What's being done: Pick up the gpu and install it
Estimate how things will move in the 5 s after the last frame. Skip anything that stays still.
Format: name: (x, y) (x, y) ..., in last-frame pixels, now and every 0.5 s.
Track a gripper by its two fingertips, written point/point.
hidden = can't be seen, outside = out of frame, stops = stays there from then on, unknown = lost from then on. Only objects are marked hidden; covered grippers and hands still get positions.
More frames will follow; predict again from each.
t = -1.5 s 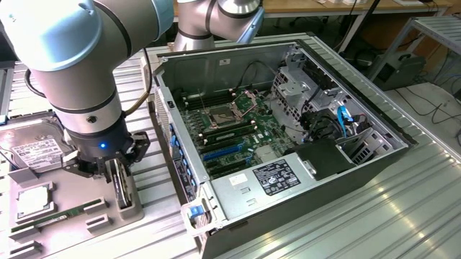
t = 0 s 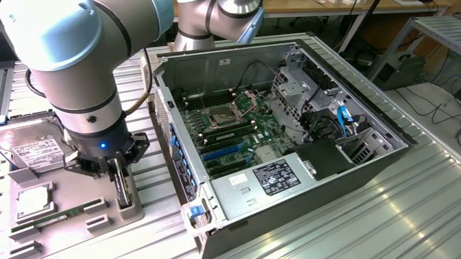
graphics card: (119, 175) (117, 172) (114, 165) (110, 156) (106, 148) (101, 137) (96, 125) (91, 112) (89, 104) (89, 100) (88, 95)
gripper: (124, 174)/(114, 177) (123, 171)/(113, 174) (120, 162)/(109, 166) (117, 153)/(105, 157) (114, 145)/(102, 149) (109, 134)/(96, 137) (106, 124)/(92, 127) (100, 109)/(85, 112) (95, 95)/(79, 99) (94, 92)/(78, 95) (98, 91)/(82, 94)

